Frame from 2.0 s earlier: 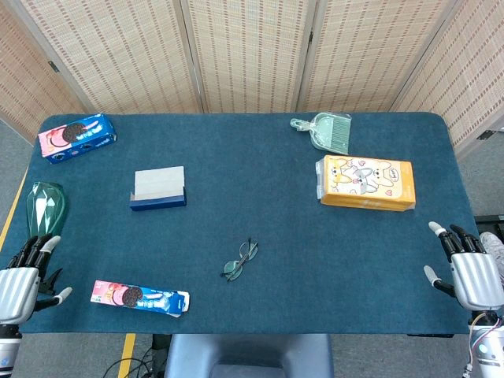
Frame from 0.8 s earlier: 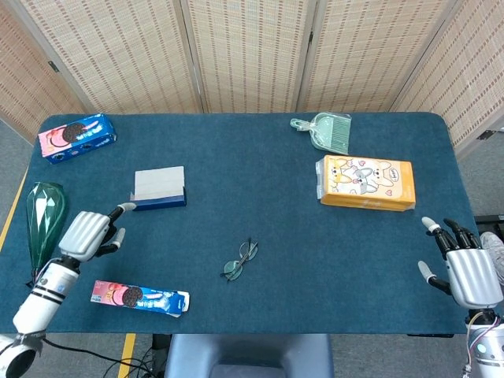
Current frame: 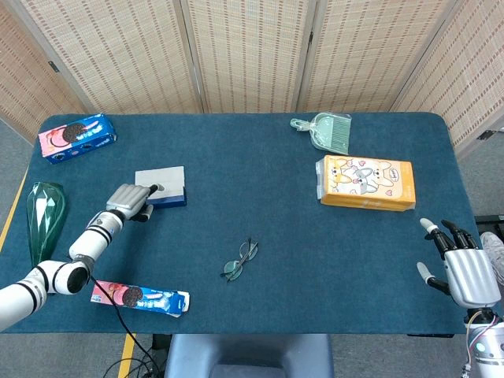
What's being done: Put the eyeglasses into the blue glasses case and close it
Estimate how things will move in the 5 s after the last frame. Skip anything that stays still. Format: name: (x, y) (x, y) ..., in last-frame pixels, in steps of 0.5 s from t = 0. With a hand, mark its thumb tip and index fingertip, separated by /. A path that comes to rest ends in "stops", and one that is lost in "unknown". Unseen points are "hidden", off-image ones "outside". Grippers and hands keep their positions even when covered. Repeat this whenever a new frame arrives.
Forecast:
blue glasses case: (158, 188) (158, 188) (172, 202) (174, 217) (174, 217) (176, 217) (198, 213) (202, 213) (202, 213) (187, 226) (170, 226)
left robot hand: (151, 206)/(164, 188) (155, 209)/(165, 192) (169, 223)/(180, 210) (150, 232)/(164, 217) (121, 250)/(132, 232) (133, 246)/(145, 226) (156, 229)/(167, 208) (176, 231)/(191, 208) (185, 244)/(201, 223) (162, 245)/(172, 231) (143, 235)/(152, 218)

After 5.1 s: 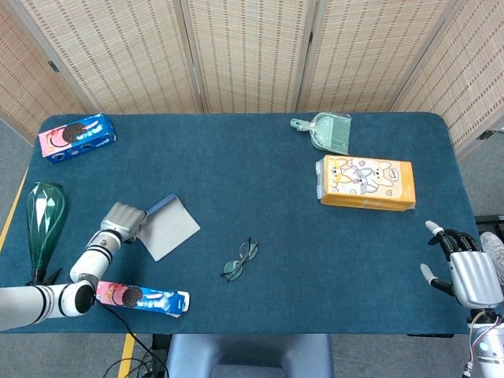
blue glasses case: (166, 226) (166, 226) (166, 226) (163, 223) (159, 218) stops
thin-framed eyeglasses: (240, 260) (240, 260) (240, 260) (240, 260) (240, 260) (240, 260) (240, 260) (240, 260) (239, 259) (236, 257) (205, 247)
left robot hand: (139, 233)/(148, 215) (146, 234)/(158, 203) (145, 229)/(157, 194) (144, 214)/(152, 180) (144, 196)/(152, 162) (168, 221)/(180, 187) (197, 251)/(215, 229) (221, 270)/(241, 255) (230, 273)/(249, 258) (225, 271)/(243, 257) (194, 254)/(209, 239)

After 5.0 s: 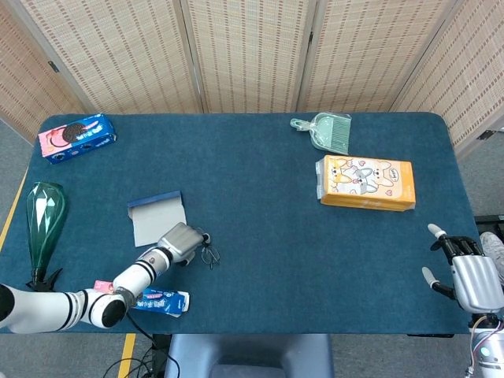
thin-framed eyeglasses: (205, 247) (202, 246) (202, 246) (202, 246) (201, 246) (192, 241) (178, 231) (163, 221) stops
left robot hand: (194, 254)/(209, 239) (194, 251)/(208, 235) (197, 249)/(208, 232) (199, 249)/(210, 232) (199, 247)/(208, 233) (189, 242)/(198, 226) (174, 233)/(182, 213) (158, 226)/(165, 200) (157, 227)/(167, 194) (156, 237)/(166, 192) (150, 257)/(161, 214)

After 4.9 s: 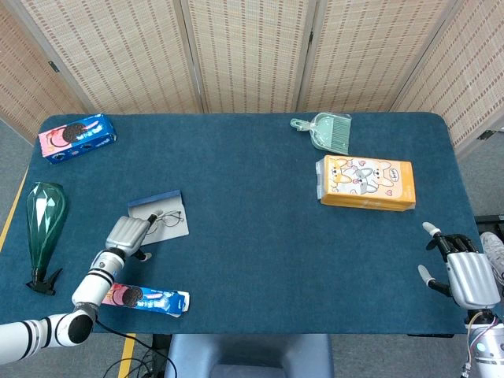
thin-framed eyeglasses: (161, 221) (161, 221) (161, 221) (161, 221) (161, 221) (157, 218) (155, 213) (155, 206) stops
left robot hand: (150, 255)/(161, 212) (146, 264)/(158, 223) (155, 245)/(164, 201) (162, 232)/(171, 186) (159, 222)/(166, 178) (152, 221)/(162, 178) (154, 215)/(165, 172) (156, 206)/(165, 165) (155, 212)/(165, 170) (145, 202)/(149, 158) (140, 204)/(143, 161)
right robot hand: (420, 266)/(424, 224) (420, 267)/(425, 224) (421, 268)/(426, 224) (424, 269)/(429, 226) stops

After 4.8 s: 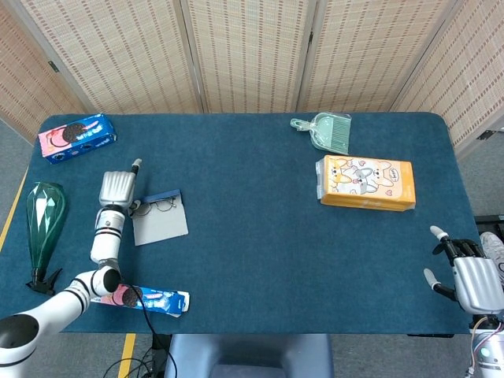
blue glasses case: (158, 217) (158, 216) (157, 216) (157, 216) (157, 216) (157, 216) (157, 216) (157, 215) (156, 210) (155, 204) (154, 200)
left robot hand: (139, 202)/(140, 160) (142, 207)/(147, 164) (144, 209)/(150, 165) (163, 230)/(174, 188) (167, 239)/(179, 198) (166, 242)/(177, 201) (165, 241)/(174, 199) (165, 240)/(173, 198) (162, 233)/(168, 192) (159, 224)/(163, 195) (159, 217)/(159, 202)

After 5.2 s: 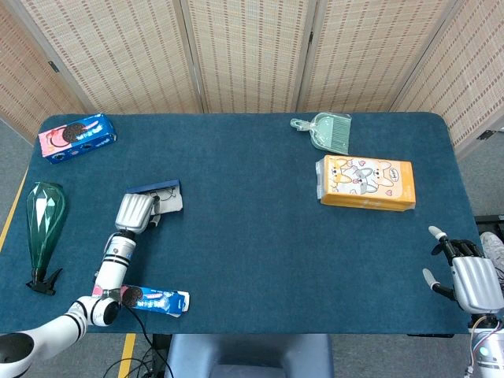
blue glasses case: (154, 198) (156, 210) (150, 219) (146, 210) (143, 200) (142, 199) (142, 198) (142, 198) (142, 200) (146, 202) (150, 202)
thin-framed eyeglasses: (154, 195) (156, 208) (150, 218) (146, 210) (144, 201) hidden hidden hidden hidden hidden hidden
left robot hand: (158, 216)/(159, 202) (157, 227)/(158, 211) (143, 232)/(146, 215) (144, 219)/(147, 203) (140, 208)/(144, 188) (134, 201)/(138, 175) (137, 200)/(140, 167) (143, 208)/(146, 171) (141, 215)/(142, 180) (146, 215)/(147, 181) (152, 214)/(154, 175)

